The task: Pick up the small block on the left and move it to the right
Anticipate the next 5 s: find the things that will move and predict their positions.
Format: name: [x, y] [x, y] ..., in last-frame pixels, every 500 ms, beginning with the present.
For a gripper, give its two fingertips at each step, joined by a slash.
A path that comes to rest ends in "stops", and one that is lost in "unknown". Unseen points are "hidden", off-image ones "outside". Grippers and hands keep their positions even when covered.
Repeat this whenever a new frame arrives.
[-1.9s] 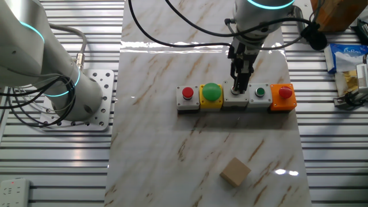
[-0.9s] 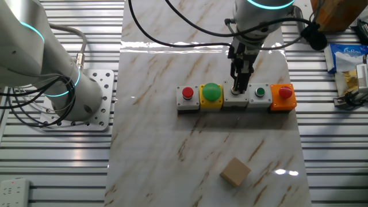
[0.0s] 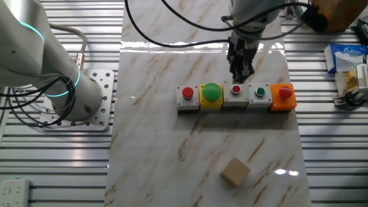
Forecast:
gripper: [232, 71]/[236, 83] [234, 77]/[234, 77] [234, 76]/[234, 76] [235, 80]/[235, 80] [244, 112]/[244, 112] [245, 149]/[245, 149] [244, 159]/[244, 159] stops

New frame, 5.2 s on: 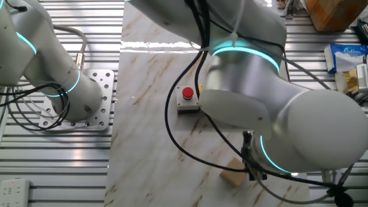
gripper: [245, 158]/[245, 158] [245, 158]/[245, 158] [245, 169]/[245, 169] [244, 172]/[244, 172] [244, 167]/[245, 176] [246, 158]/[244, 185] [248, 155]/[242, 189] [247, 155]/[241, 189] [246, 155]/[242, 190] [241, 158]/[247, 186] [234, 156]/[254, 186]

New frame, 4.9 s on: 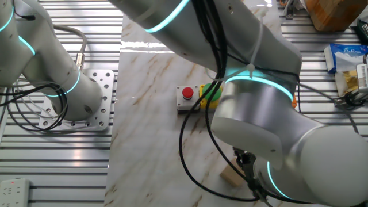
small wooden block: [235, 172] [235, 172] [235, 172] [235, 172] [235, 172] [234, 174] [236, 173] [238, 170] [240, 168] [240, 163] [239, 146]
gripper: [238, 157]/[251, 187] [229, 157]/[254, 183] [225, 158]/[252, 180] [226, 157]/[251, 181] [227, 160]/[247, 179] [228, 160]/[246, 179] [231, 162]/[245, 176] [234, 160]/[247, 175] [237, 157]/[250, 173] [240, 152]/[250, 172] [243, 145]/[248, 166]

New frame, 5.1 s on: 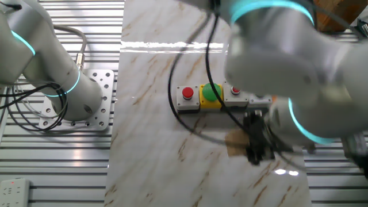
small wooden block: [238, 143] [232, 111] [231, 82] [234, 58] [239, 53] [239, 54] [239, 55] [239, 56] [235, 51] [230, 45] [227, 41]
gripper: [243, 134]/[247, 155] [236, 100]/[237, 119] [237, 74]/[236, 92] [243, 47]/[242, 65] [244, 46]/[243, 63] [245, 47]/[243, 64] [243, 47]/[245, 64] [242, 47]/[246, 64] [240, 37]/[243, 53] [233, 35]/[235, 49] [229, 37]/[230, 51]

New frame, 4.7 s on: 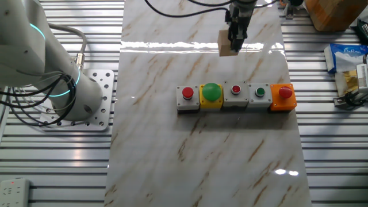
small wooden block: [228, 43] [226, 39] [224, 36] [223, 35] [223, 35] [222, 34] [221, 35] [222, 33] [222, 31] stops
gripper: [231, 36]/[233, 51] [227, 35]/[228, 49] [227, 29]/[227, 43] [225, 28]/[226, 42] [226, 28]/[226, 42] [225, 28]/[226, 42] [224, 28]/[226, 42] [226, 27]/[228, 41] [226, 26]/[227, 40] stops

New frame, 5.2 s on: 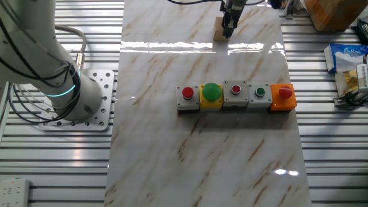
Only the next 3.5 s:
gripper: [226, 25]/[225, 37] [226, 25]/[225, 37] [226, 20]/[224, 40] [226, 12]/[223, 36] [224, 17]/[223, 42] [223, 33]/[225, 54] [223, 46]/[226, 64] [228, 52]/[230, 64]

